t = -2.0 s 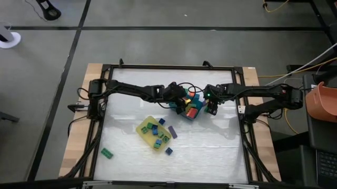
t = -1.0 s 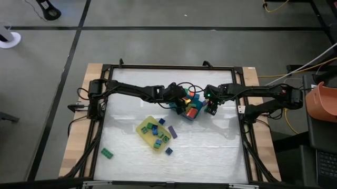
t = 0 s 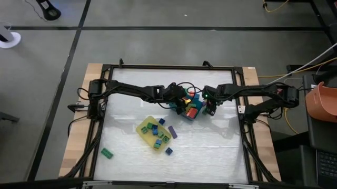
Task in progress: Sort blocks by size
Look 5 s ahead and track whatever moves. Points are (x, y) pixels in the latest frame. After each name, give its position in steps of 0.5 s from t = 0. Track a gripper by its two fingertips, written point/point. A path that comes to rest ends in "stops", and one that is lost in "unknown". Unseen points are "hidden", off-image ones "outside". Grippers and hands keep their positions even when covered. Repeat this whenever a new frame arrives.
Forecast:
red cube: hidden hidden hidden hidden hidden (164, 133) (158, 131) (155, 125) stops
robot's left gripper: (186, 95)/(188, 102) (186, 96)/(188, 102) (181, 91)/(183, 98) (159, 95)/(161, 102) (136, 111)/(140, 118) (131, 128)/(135, 135) (127, 143)/(133, 147) (117, 157)/(125, 158) (111, 155)/(115, 161) (106, 151)/(105, 159) (108, 149)/(105, 157)
robot's right gripper: (209, 107)/(212, 101) (209, 108)/(212, 103) (212, 107)/(214, 104) (207, 111)/(208, 106) (181, 125)/(179, 119) (162, 139)/(160, 134) (159, 136)/(157, 129) stops

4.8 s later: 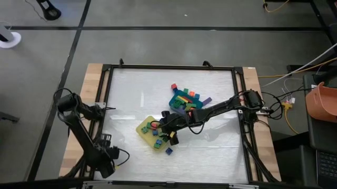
robot's left gripper: (105, 146)/(103, 154) (108, 148)/(106, 156) (110, 151)/(110, 156) (136, 158)/(136, 162) (177, 132)/(176, 136) (188, 100)/(189, 105) (187, 96)/(189, 102) (188, 100)/(189, 106) (188, 104)/(189, 111) (188, 109)/(189, 116) (179, 107)/(180, 113)
robot's right gripper: (159, 137)/(157, 128) (160, 135)/(158, 127) (179, 130)/(176, 122) (195, 114)/(194, 105) (207, 114)/(205, 106) (210, 113)/(208, 105) (208, 105)/(208, 97) (208, 104)/(207, 97) (208, 105)/(206, 98) (209, 104)/(208, 101) (212, 92)/(212, 89)

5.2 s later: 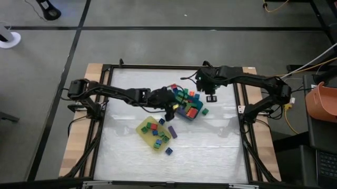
red cube: (174, 86) (174, 86) hidden hidden hidden (172, 86) (168, 87) (168, 86) (163, 102) (158, 128) (158, 138)
robot's left gripper: (178, 102)/(180, 108) (174, 83)/(177, 89) (173, 81)/(176, 85) (173, 82)/(176, 86) (173, 83)/(176, 87) (170, 85)/(173, 89) (165, 88)/(168, 92) (166, 88)/(168, 90) (162, 97)/(163, 100) (157, 129)/(157, 133) (155, 130)/(156, 137)
robot's right gripper: (205, 91)/(205, 88) (193, 108)/(191, 104) (191, 110)/(189, 104) (191, 106)/(189, 99) (191, 105)/(189, 99) (191, 105)/(190, 99) (192, 106)/(190, 99) (196, 104)/(194, 98) (204, 105)/(204, 98) (211, 112)/(214, 106) (208, 114)/(211, 108)

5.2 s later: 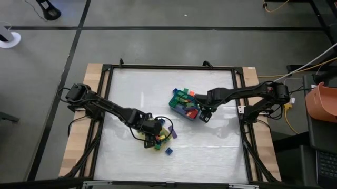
robot's left gripper: (155, 130)/(156, 137) (155, 130)/(156, 137) (155, 130)/(156, 137) (155, 131)/(155, 138) (155, 132)/(155, 139) (151, 133)/(151, 141) (144, 141)/(147, 148) (143, 146)/(145, 153) (152, 131)/(155, 138) (161, 115)/(165, 120) (163, 113)/(165, 119)
robot's right gripper: (206, 114)/(209, 109) (205, 112)/(208, 107) (204, 114)/(207, 109) (204, 114)/(207, 109) (207, 119)/(209, 116) (200, 125)/(200, 121) (167, 136)/(165, 131) (161, 136)/(159, 129) (170, 133)/(168, 125) (188, 124)/(186, 117) (194, 118)/(192, 111)

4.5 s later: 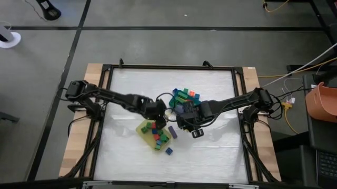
robot's left gripper: (161, 115)/(165, 120) (163, 113)/(165, 119) (163, 117)/(165, 123) (163, 119)/(165, 125) (162, 121)/(164, 127) (162, 120)/(164, 126) (163, 117)/(166, 123) (166, 117)/(169, 122) (166, 118)/(168, 123) (165, 118)/(167, 120) (152, 133)/(153, 139)
robot's right gripper: (188, 124)/(186, 117) (194, 118)/(192, 111) (198, 117)/(196, 111) (198, 117)/(196, 111) (198, 117)/(196, 111) (198, 117)/(196, 111) (198, 117)/(195, 111) (198, 117)/(195, 111) (199, 117)/(196, 111) (198, 117)/(196, 111) (191, 131)/(189, 124)

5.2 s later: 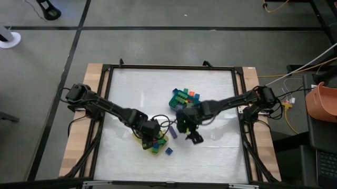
small blue brick: (169, 151) (169, 151) hidden hidden hidden hidden hidden hidden (156, 145) stops
robot's left gripper: (149, 133)/(151, 139) (150, 133)/(151, 140) (152, 134)/(154, 141) (152, 134)/(154, 141) (152, 134)/(154, 141) (153, 134)/(155, 141) (154, 134)/(156, 141) (156, 135)/(156, 140) (155, 133)/(156, 137) (158, 126)/(159, 130) (174, 120)/(173, 125)
robot's right gripper: (186, 140)/(183, 133) (178, 157)/(173, 151) (171, 157)/(166, 151) (170, 153)/(166, 147) (173, 155)/(169, 149) (172, 155)/(169, 149) (170, 155)/(168, 151) (169, 155)/(167, 149) (158, 142)/(156, 135) (176, 135)/(172, 129) (193, 127)/(190, 120)

